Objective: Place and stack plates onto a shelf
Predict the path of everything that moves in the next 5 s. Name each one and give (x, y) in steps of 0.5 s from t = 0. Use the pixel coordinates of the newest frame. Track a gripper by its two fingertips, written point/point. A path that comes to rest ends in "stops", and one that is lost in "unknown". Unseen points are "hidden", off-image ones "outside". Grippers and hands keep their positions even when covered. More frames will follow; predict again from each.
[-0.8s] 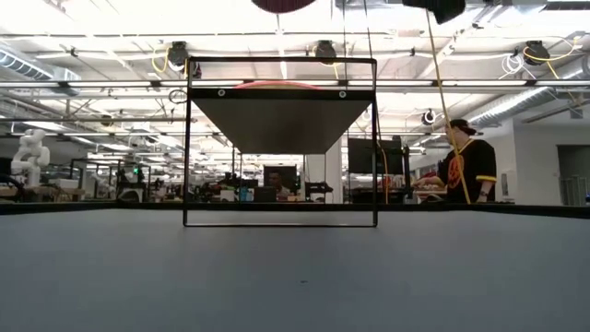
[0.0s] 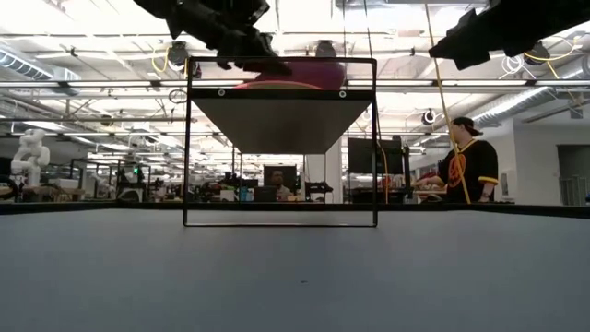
purple plate: (299, 75) (288, 86) hidden hidden hidden hidden hidden hidden hidden hidden hidden
robot's left gripper: (291, 71)/(291, 71) (284, 85)/(282, 86) (284, 86)/(282, 87) (269, 68)/(266, 64) (205, 43)/(204, 43) (180, 79)/(180, 79) (166, 107)/(166, 107) (162, 103)/(162, 103) (161, 101)/(161, 101) (160, 90)/(160, 90) (151, 81)/(151, 81)
robot's right gripper: (437, 48)/(427, 54) (436, 45)/(426, 52) (436, 45)/(426, 52) (428, 51)/(427, 52) (434, 56)/(434, 56) (454, 82)/(454, 82) (463, 83)/(463, 83) (470, 84)/(470, 84) (463, 86)/(463, 86) (457, 107)/(457, 107) (454, 120)/(454, 120)

